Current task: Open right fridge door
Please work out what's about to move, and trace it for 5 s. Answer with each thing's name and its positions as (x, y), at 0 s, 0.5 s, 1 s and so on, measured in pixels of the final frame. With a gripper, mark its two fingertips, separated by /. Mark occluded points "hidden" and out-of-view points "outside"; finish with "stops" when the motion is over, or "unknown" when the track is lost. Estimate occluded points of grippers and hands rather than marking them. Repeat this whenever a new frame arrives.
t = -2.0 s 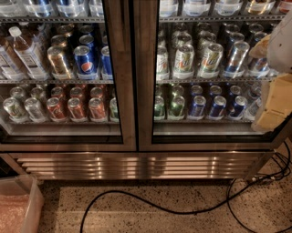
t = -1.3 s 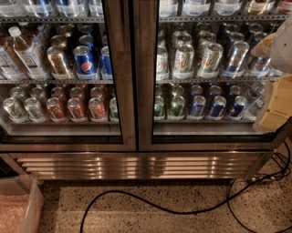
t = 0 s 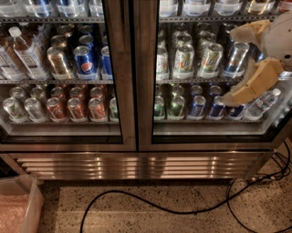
robot gripper: (231, 34)/(223, 101) (226, 33)/(219, 99) (207, 28)/(203, 92) (196, 25)/(193, 88) (192, 26)/(191, 87) (181, 24)/(179, 83) (169, 18)/(167, 75) (163, 11)/(162, 70) (162, 10)/(160, 68) (159, 10)/(158, 67) (145, 15)/(146, 68)

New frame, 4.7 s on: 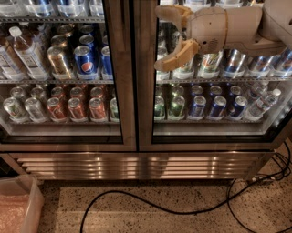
robot gripper: (156, 11)/(156, 66) (140, 17)/(141, 69) (133, 19)/(135, 65) (132, 20)/(132, 56) (131, 21)/(129, 48) (131, 22)/(133, 35) (131, 23)/(134, 30) (130, 22)/(132, 28) (125, 21)/(128, 27) (120, 21)/(123, 25) (118, 17)/(121, 22)

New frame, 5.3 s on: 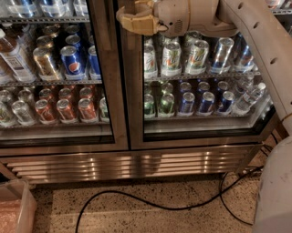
robot gripper: (117, 13)/(120, 19) (117, 13)/(120, 18) (116, 13)/(120, 18) (115, 12)/(119, 17) (115, 11)/(118, 16) (114, 11)/(117, 16) (114, 10)/(117, 15) (113, 10)/(116, 15) (113, 9)/(116, 14) (113, 7)/(116, 12) (114, 5)/(117, 9)

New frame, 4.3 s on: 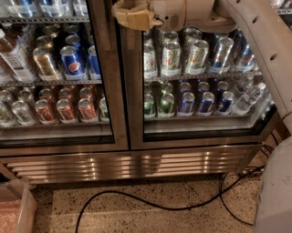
robot gripper: (113, 8)/(116, 13) (114, 5)/(117, 10) (115, 3)/(118, 7) (115, 1)/(119, 5) (114, 0)/(117, 5) (113, 0)/(116, 4) (112, 0)/(115, 4) (111, 0)/(114, 4) (111, 0)/(114, 3) stops

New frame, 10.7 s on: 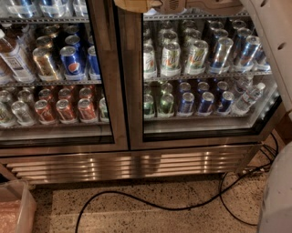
robot gripper: (114, 0)/(116, 0) (114, 0)/(117, 0) (116, 0)/(119, 0) (116, 0)/(119, 0) (116, 0)/(119, 0) (116, 0)/(118, 4) (116, 0)/(115, 17) (117, 0)/(115, 18) (116, 0)/(115, 19) (116, 0)/(114, 21) (115, 0)/(113, 23)

